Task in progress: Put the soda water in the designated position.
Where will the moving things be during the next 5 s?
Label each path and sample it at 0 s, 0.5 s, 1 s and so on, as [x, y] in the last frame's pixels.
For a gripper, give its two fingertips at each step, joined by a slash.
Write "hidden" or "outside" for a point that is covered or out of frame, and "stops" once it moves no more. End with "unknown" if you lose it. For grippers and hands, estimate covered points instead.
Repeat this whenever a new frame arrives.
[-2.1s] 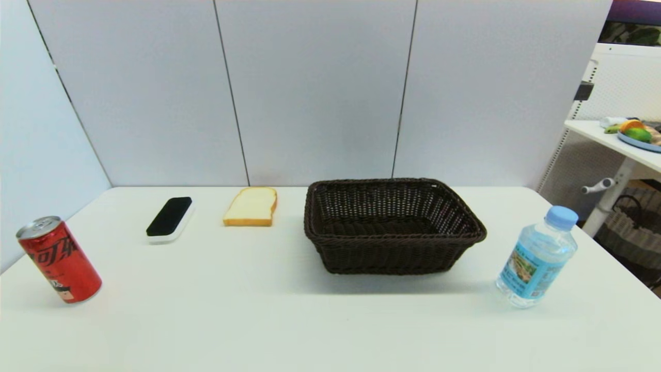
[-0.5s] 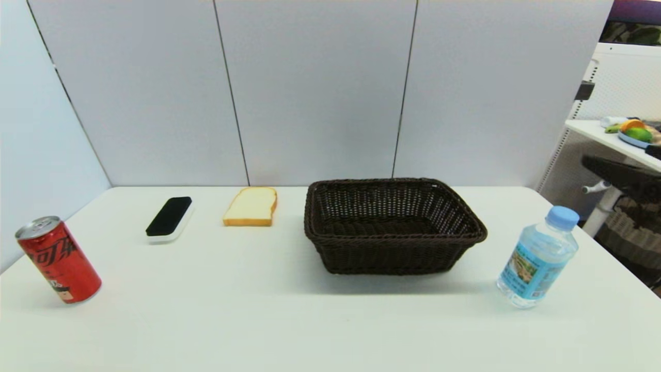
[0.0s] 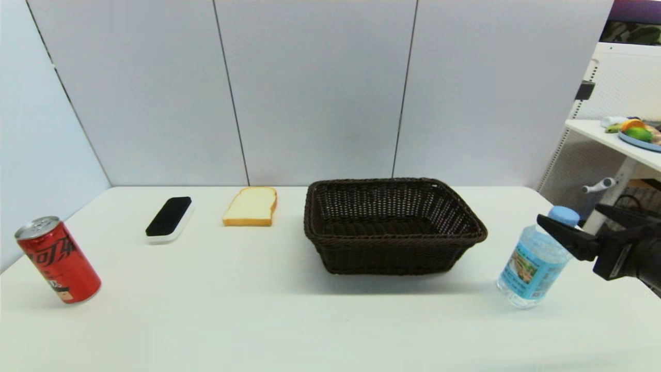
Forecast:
clear water bottle with blue cap and label: [537, 259] [537, 259] [538, 259] [539, 259] [537, 259] [529, 254] [542, 230] [550, 209] [514, 287] [457, 311] [421, 290]
robot's right gripper: [544, 220]/[611, 211] [528, 249]/[590, 240] [515, 258]/[572, 250] [503, 252]/[557, 242] [493, 253]/[544, 241] [504, 246]/[529, 240] [517, 224]/[543, 219] [522, 198]/[545, 187] [478, 292]/[481, 252] [418, 322]/[422, 283] [390, 290]/[398, 263]

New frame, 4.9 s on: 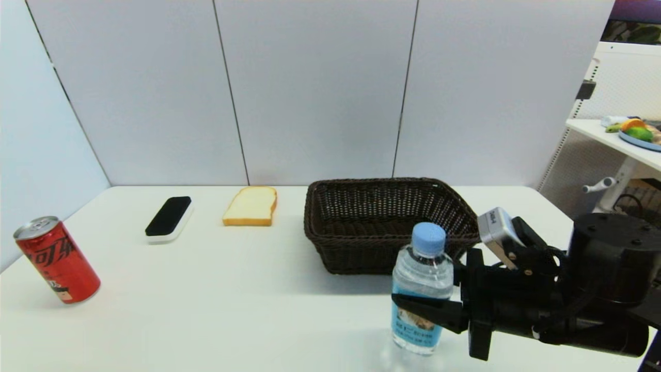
clear water bottle with blue cap and label: [421, 290] [417, 287] [413, 293] [410, 299] stops
robot's right gripper: [393, 294]/[400, 266] [387, 288]/[396, 262] [387, 293]/[396, 266] [384, 299]/[392, 273] [384, 300]/[393, 274] [386, 312]/[398, 271] [399, 237]/[419, 190] [540, 81]/[562, 53] [623, 245]/outside outside outside

